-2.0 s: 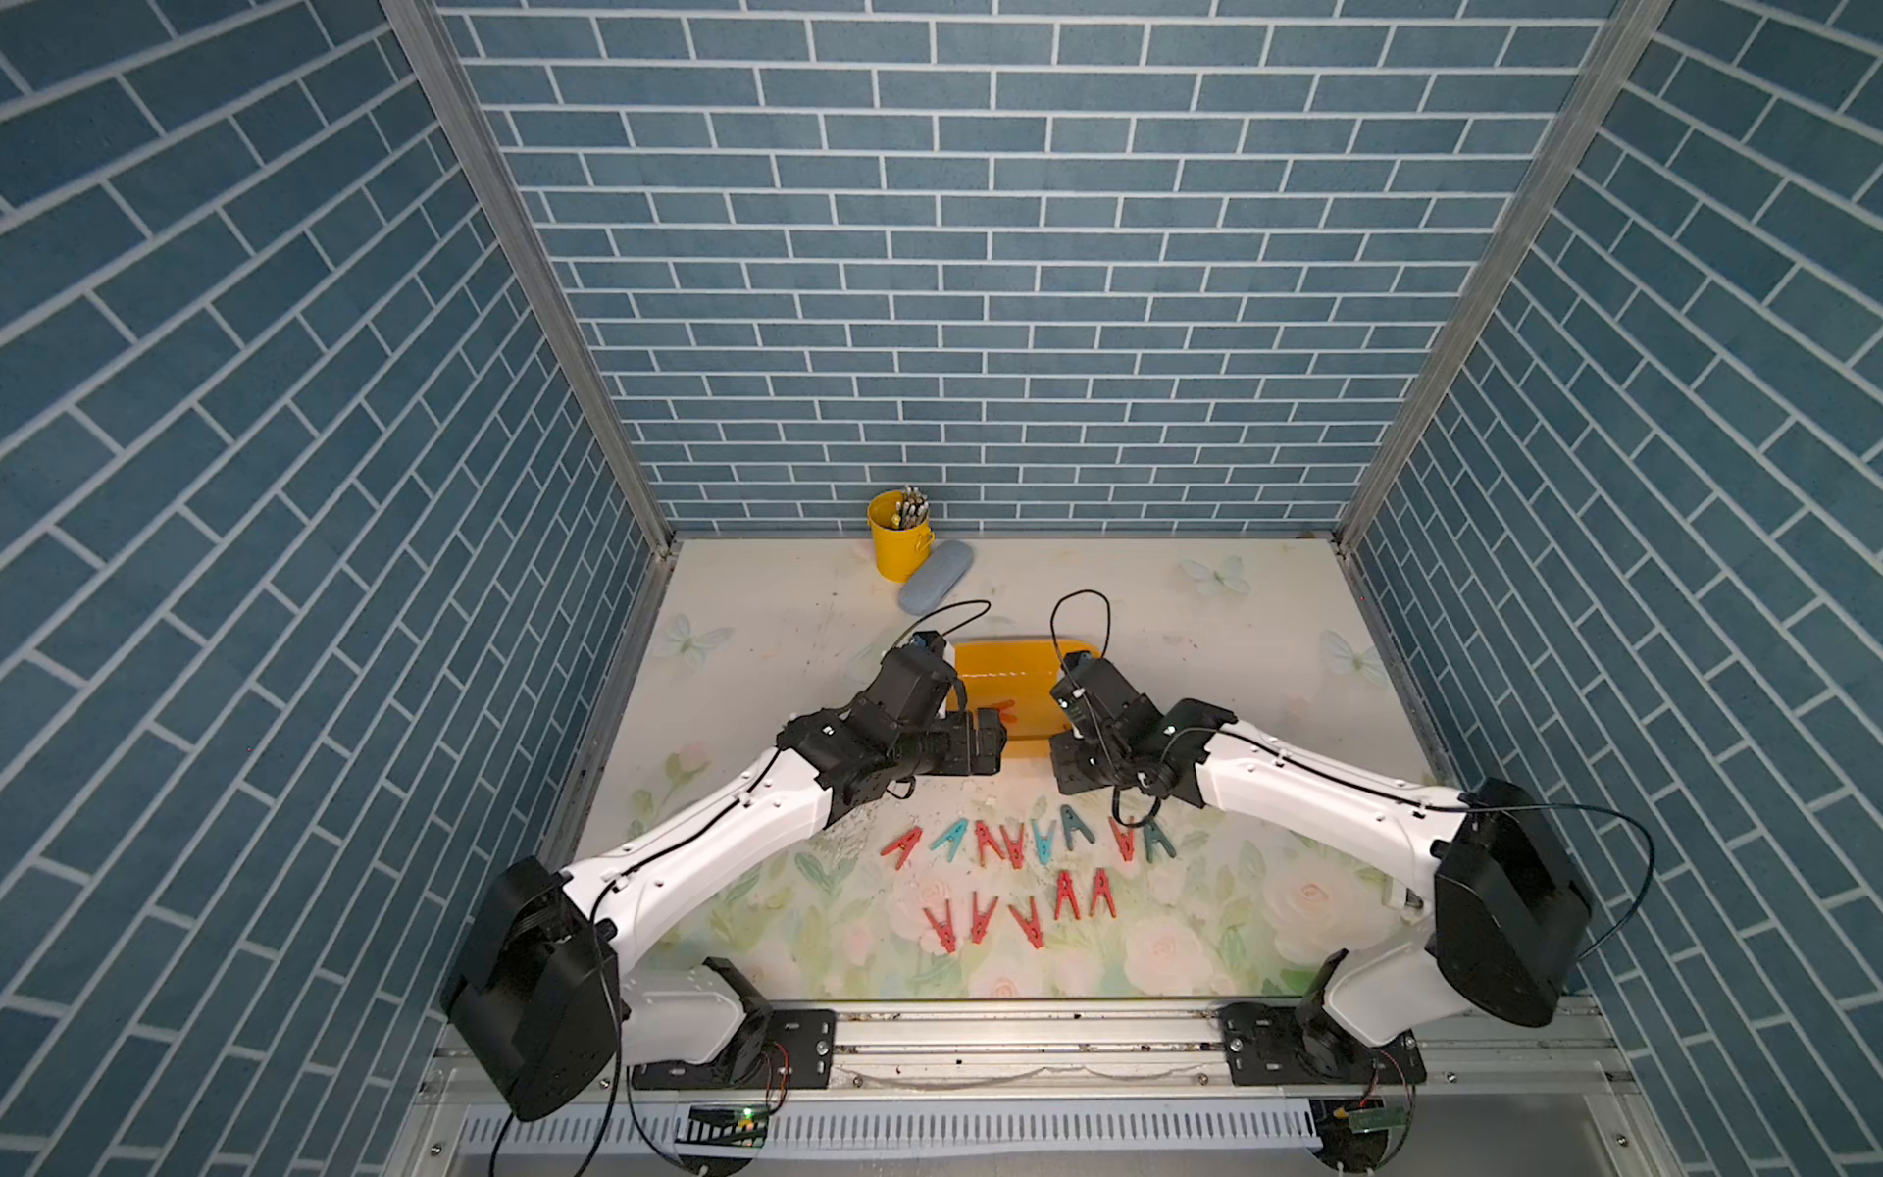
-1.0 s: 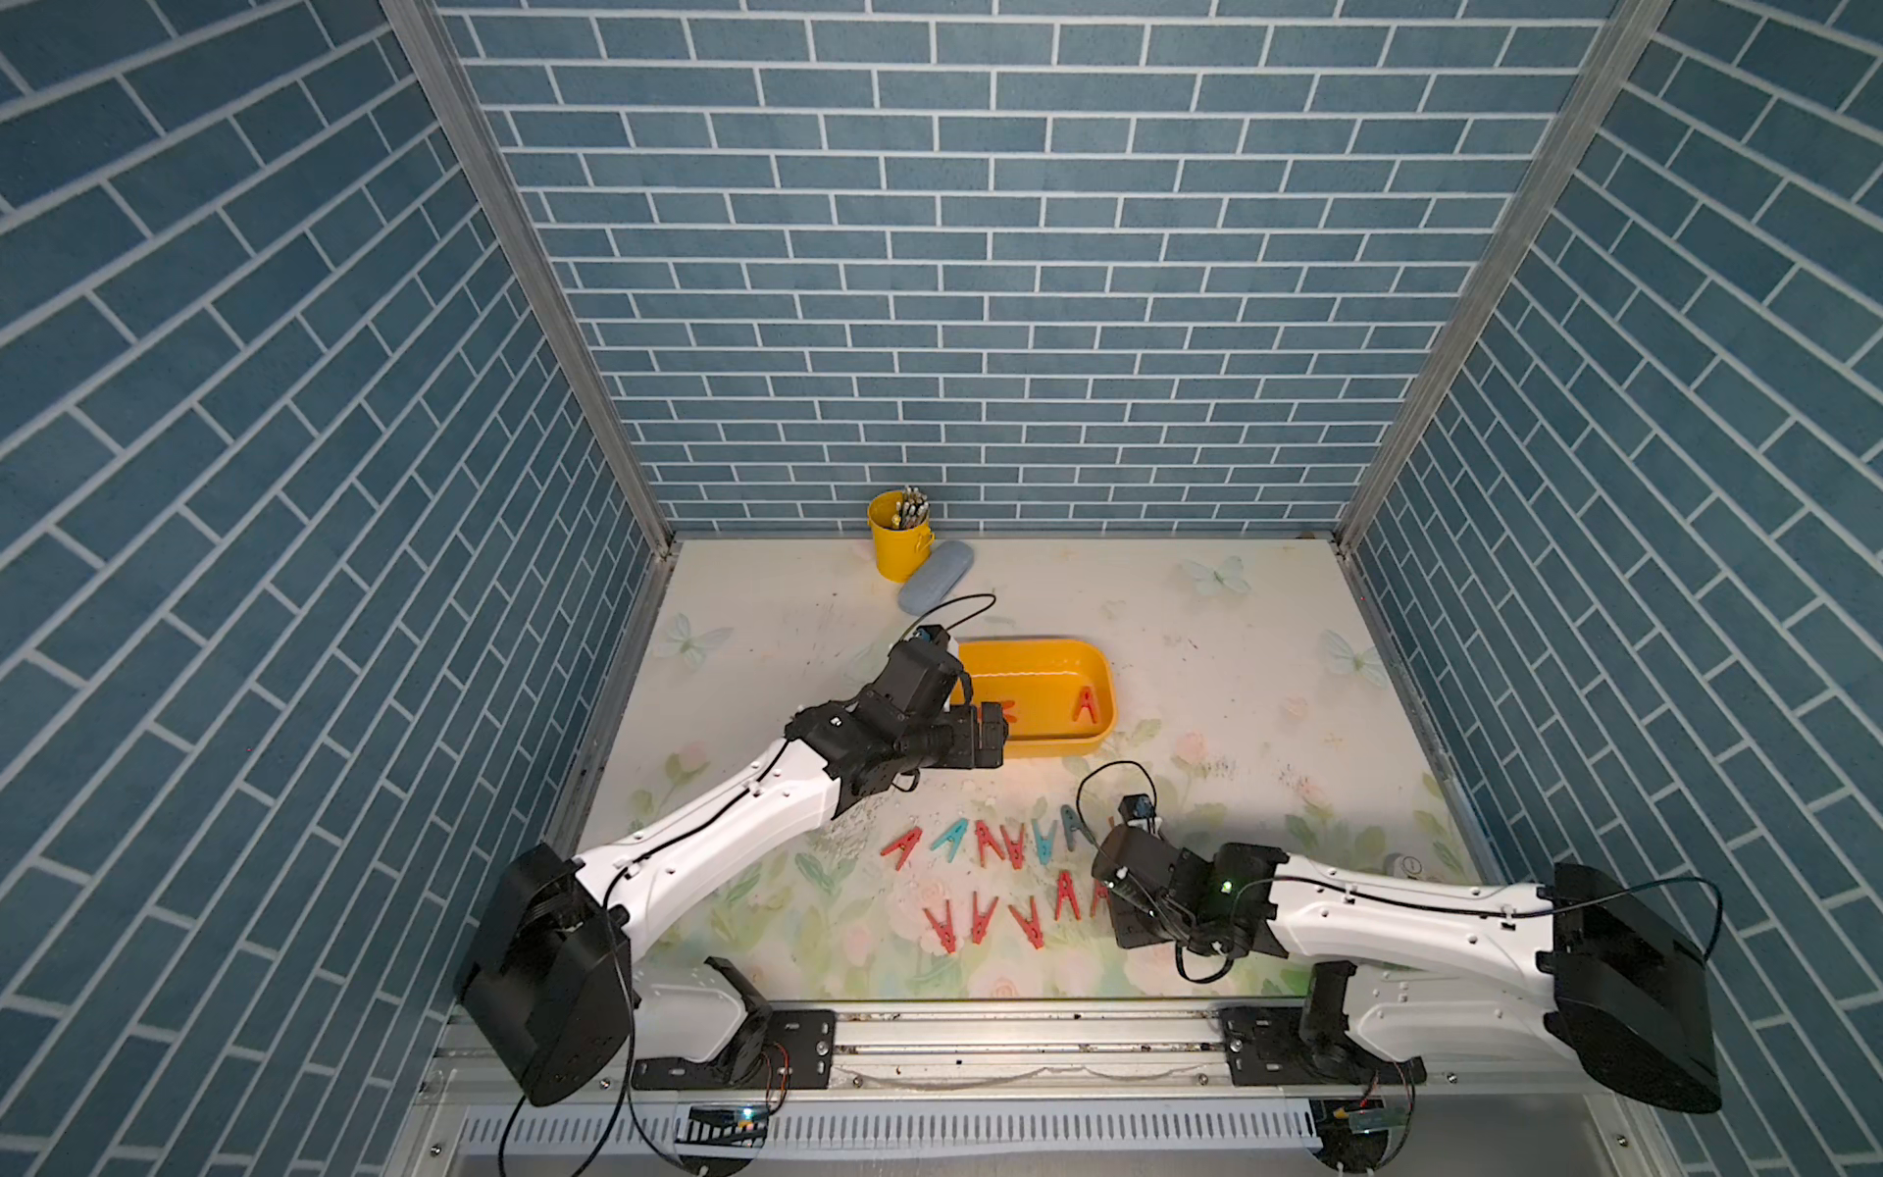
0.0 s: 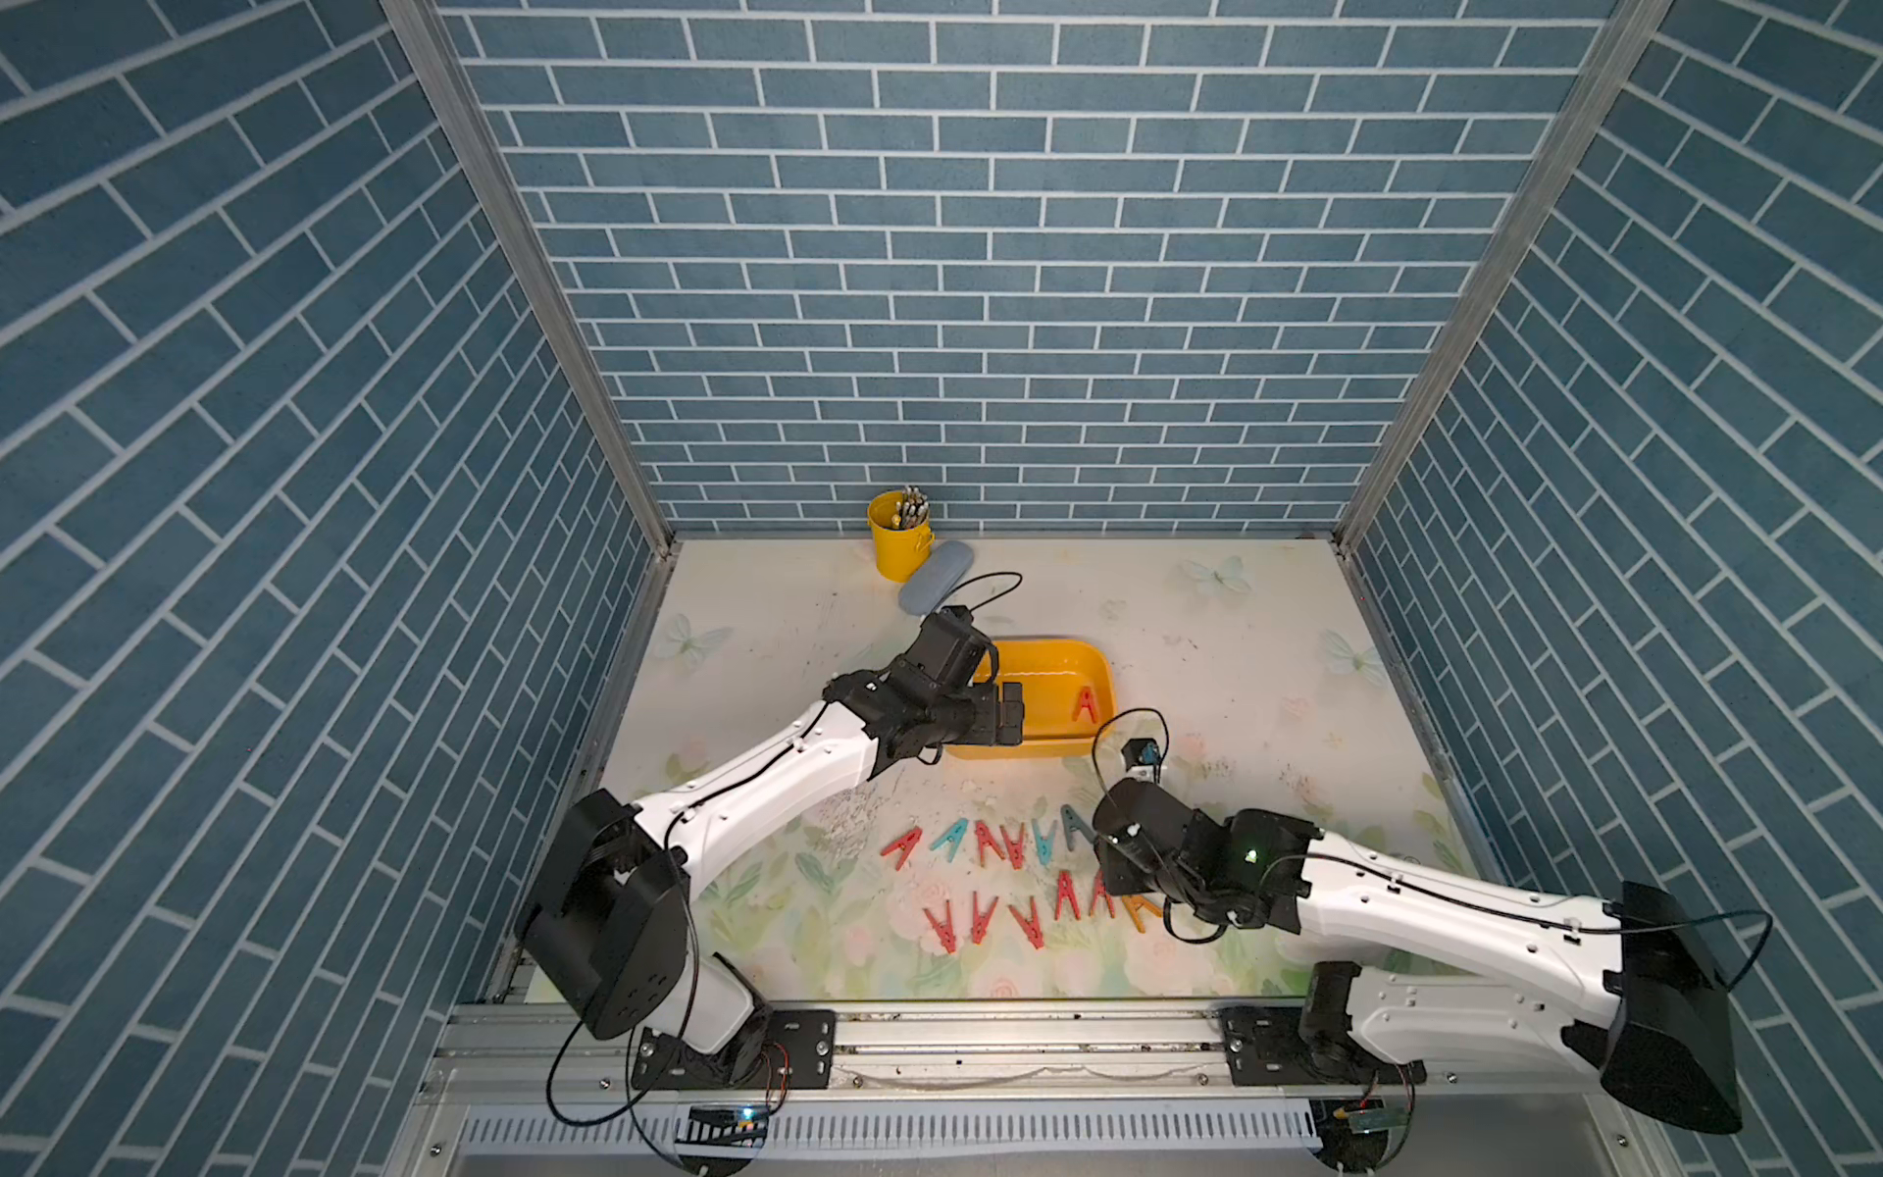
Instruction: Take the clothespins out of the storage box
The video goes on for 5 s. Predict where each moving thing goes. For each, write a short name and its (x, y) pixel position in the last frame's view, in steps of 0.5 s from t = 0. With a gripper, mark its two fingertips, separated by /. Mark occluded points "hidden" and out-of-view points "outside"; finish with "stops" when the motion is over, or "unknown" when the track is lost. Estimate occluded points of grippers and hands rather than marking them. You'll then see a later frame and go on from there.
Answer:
robot's left gripper: (950, 710)/(1022, 711) (963, 704)/(1027, 704) (962, 701)/(1015, 701) (975, 705)/(1016, 709) (974, 692)/(1007, 698) (976, 674)/(1009, 678) (983, 668)/(1017, 671) (976, 673)/(1024, 677) (981, 673)/(1019, 676) (1006, 680)/(1025, 684) (1004, 689)/(1015, 692)
robot's right gripper: (1096, 844)/(1129, 841) (1069, 733)/(1140, 729) (1075, 695)/(1144, 696) stops

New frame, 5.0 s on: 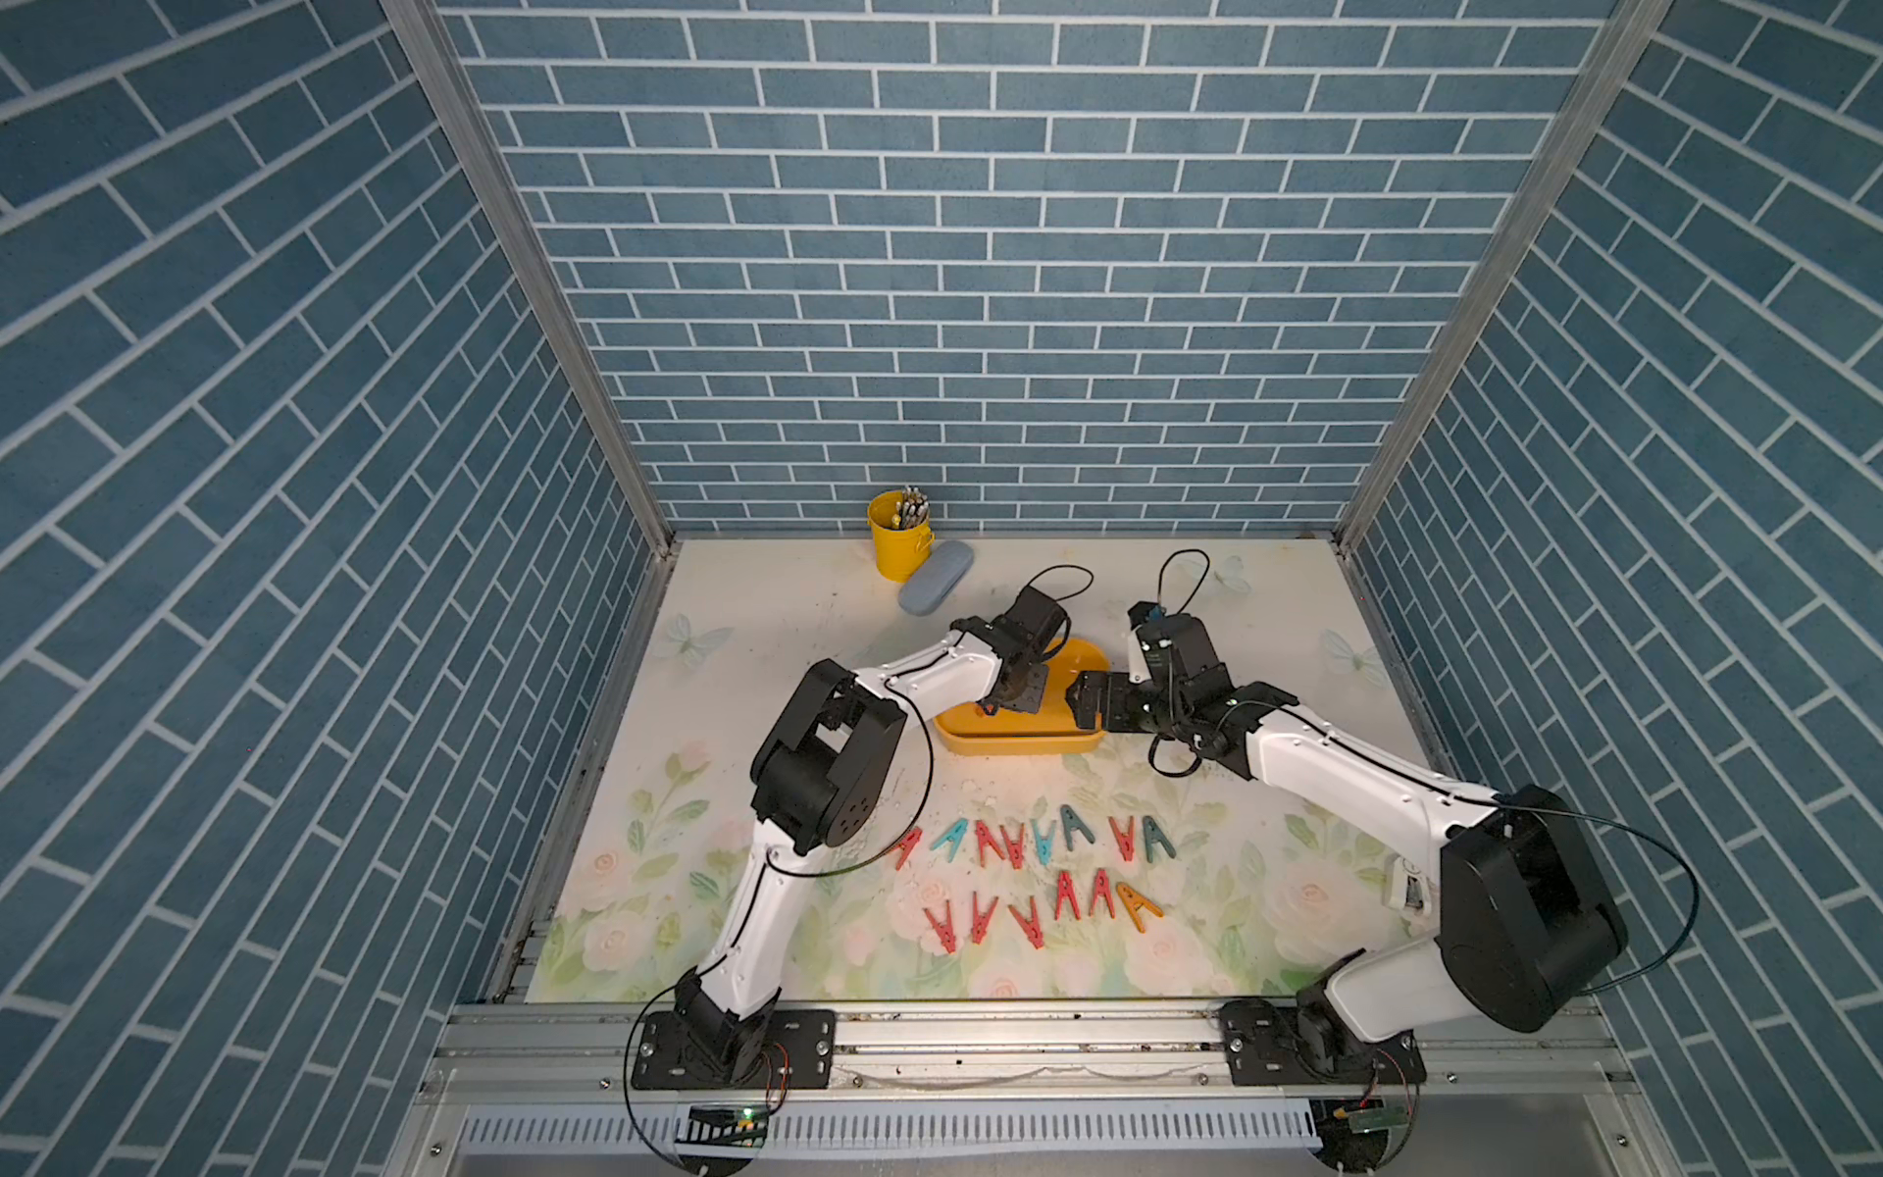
red clothespin: (992, 709) (994, 718) (997, 695) (966, 720) (896, 834) (891, 919) stops
robot's left gripper: (1004, 688)/(1016, 691) (1006, 691)/(1007, 692) (1005, 672)/(1007, 673) (970, 687)/(973, 687) (898, 784)/(901, 784) (898, 880)/(900, 880) (890, 884)/(916, 884) (889, 786)/(968, 782) (879, 718)/(955, 707) (868, 700)/(942, 685) (871, 696)/(944, 681)
robot's right gripper: (1068, 694)/(1133, 697) (1068, 694)/(1132, 697) (1063, 693)/(1127, 696) (1043, 697)/(1104, 696) (996, 731)/(1056, 723) (976, 747)/(1039, 738) (988, 741)/(1054, 733) (1013, 688)/(1082, 690) (1037, 698)/(1089, 700) (1034, 692)/(1084, 697) (1022, 680)/(1070, 684)

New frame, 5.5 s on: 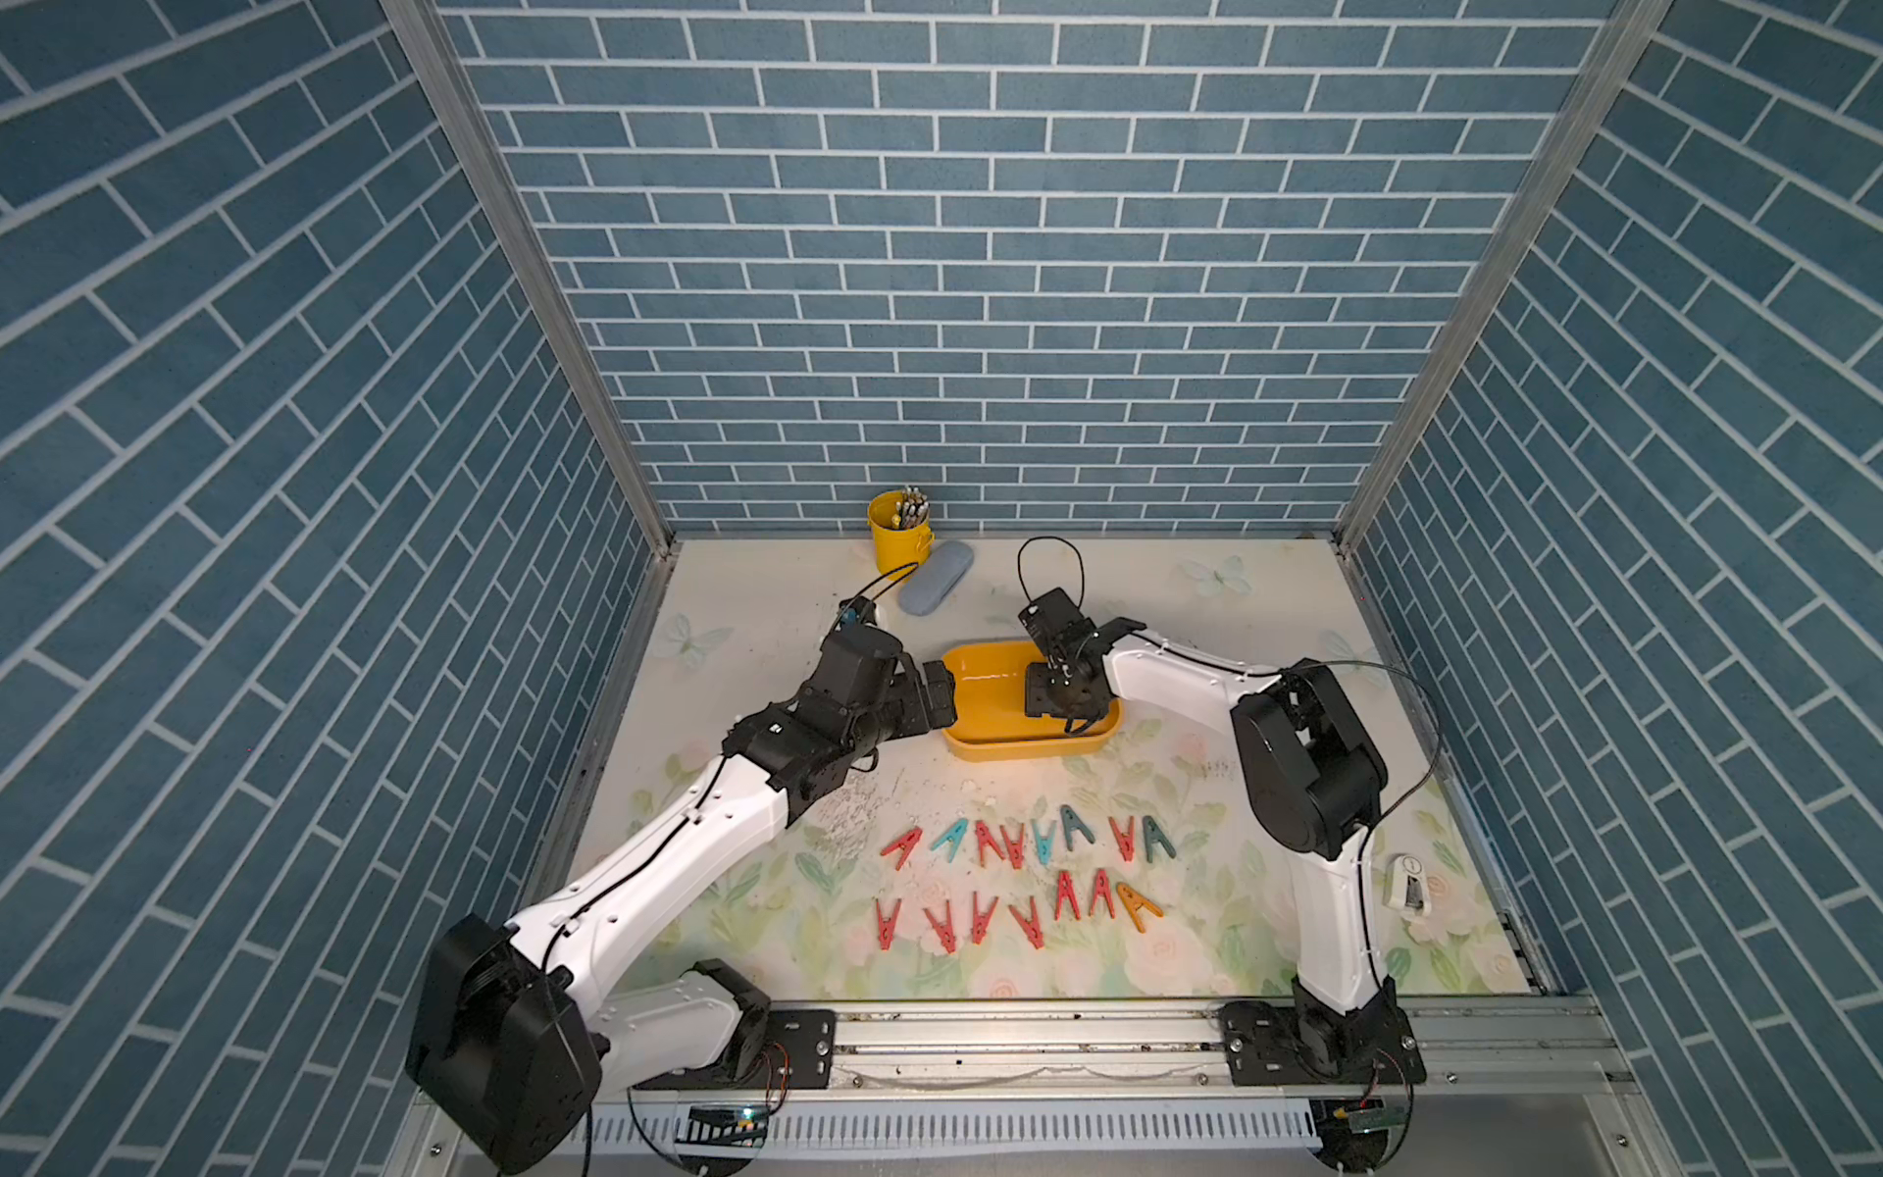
robot's left gripper: (880, 694)/(952, 680) (884, 696)/(955, 682) (886, 702)/(957, 689) (906, 703)/(975, 694) (932, 706)/(997, 698) (933, 708)/(998, 699) (933, 711)/(999, 701) (924, 709)/(992, 697) (917, 700)/(988, 691) (933, 698)/(1002, 693) (934, 695)/(1003, 691)
robot's right gripper: (1033, 701)/(1073, 703) (1046, 699)/(1069, 701) (1057, 698)/(1060, 699) (1081, 698)/(1084, 698) (1144, 796)/(1148, 796) (1172, 882)/(1176, 883) (1175, 920)/(1187, 921) (1145, 860)/(1178, 865) (1088, 739)/(1163, 745) (1091, 675)/(1135, 679) (1095, 687)/(1111, 688)

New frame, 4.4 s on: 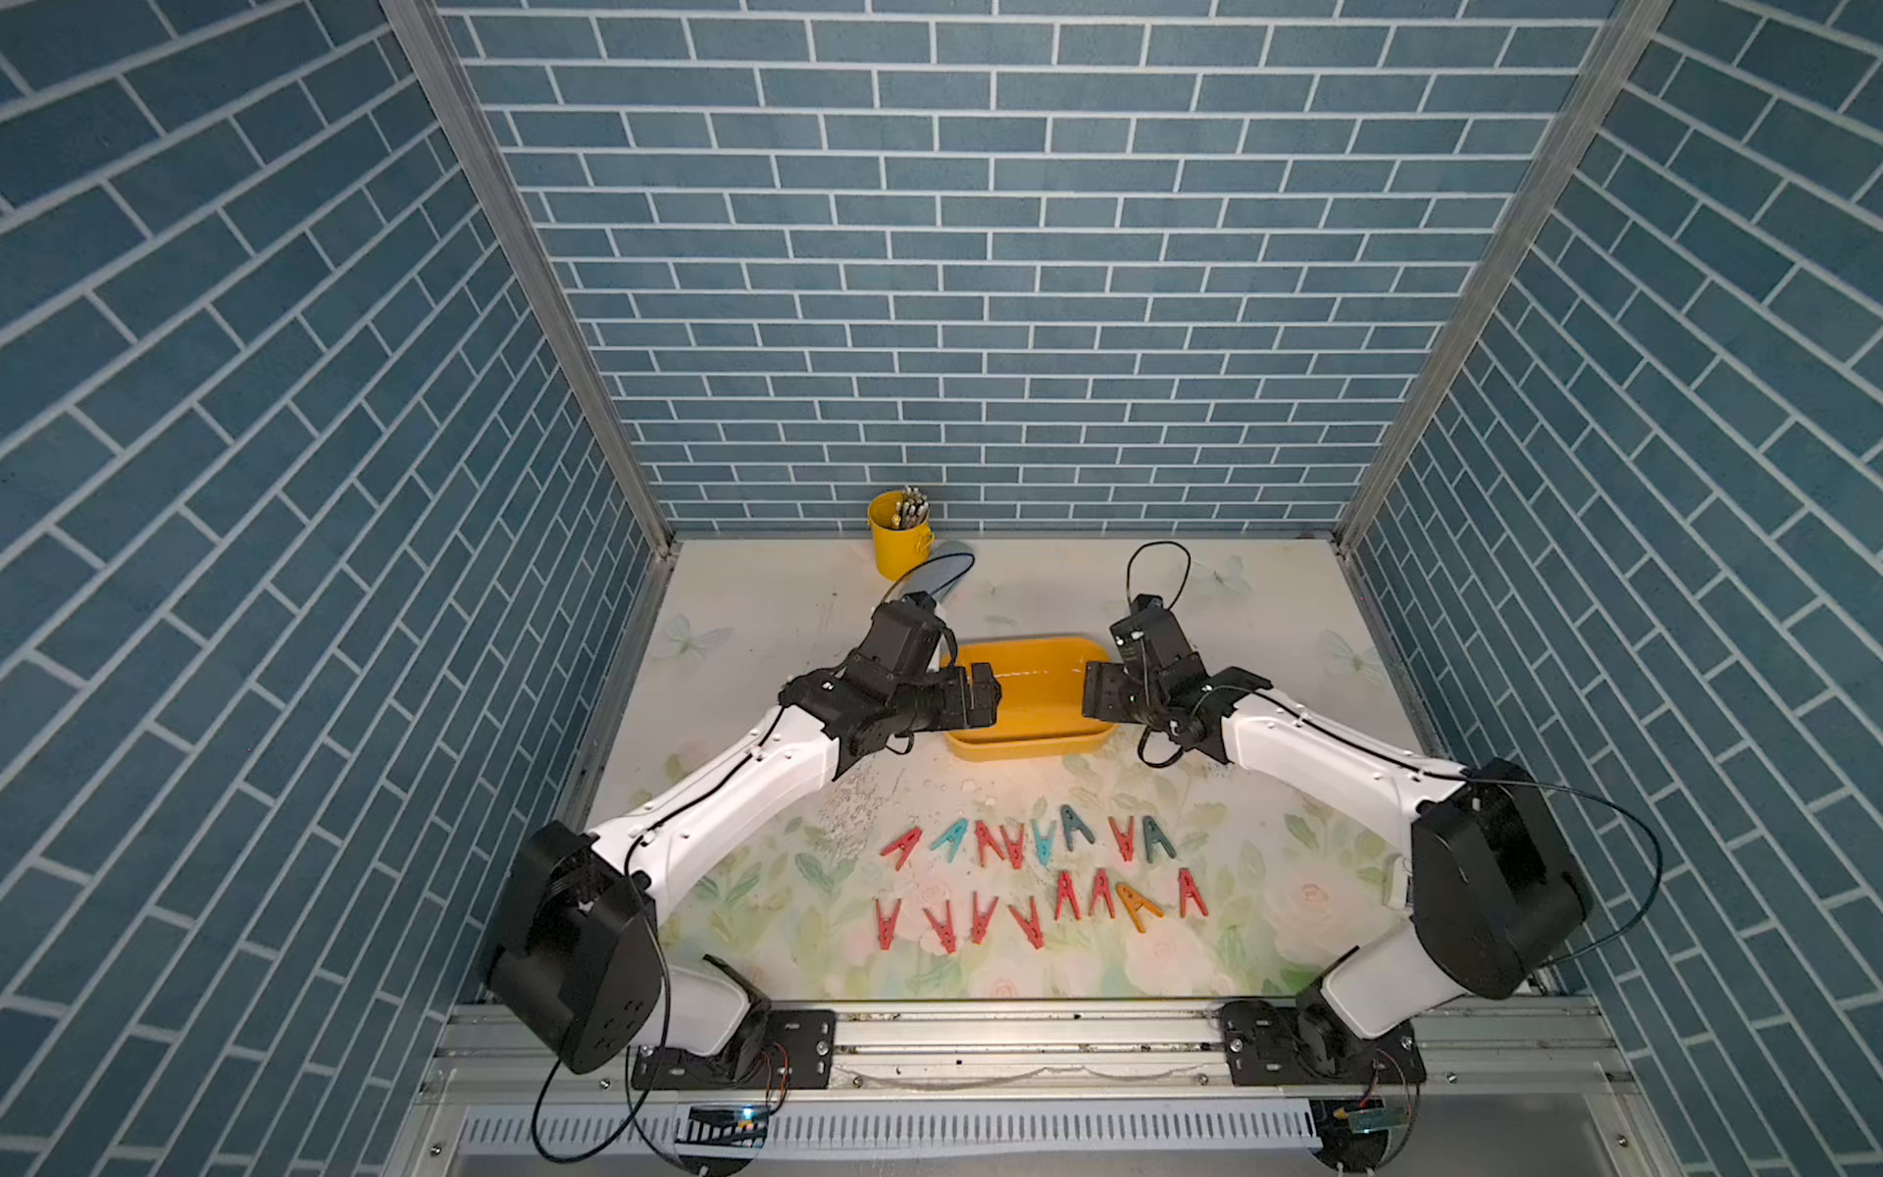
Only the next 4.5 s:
robot's left gripper: (931, 698)/(1001, 692) (934, 696)/(1003, 692) (929, 698)/(999, 694) (922, 683)/(992, 681) (918, 699)/(986, 698) (920, 703)/(987, 700) (917, 689)/(987, 684) (799, 665)/(874, 641) (690, 711)/(764, 679) (683, 722)/(756, 692)
robot's right gripper: (1087, 683)/(1144, 688) (1094, 684)/(1118, 686) (1093, 680)/(1098, 680) (1095, 707)/(1100, 708) (1106, 725)/(1110, 726) (1099, 703)/(1104, 704) (1094, 699)/(1108, 701) (1100, 647)/(1158, 654) (1213, 693)/(1289, 707) (1273, 689)/(1353, 711)

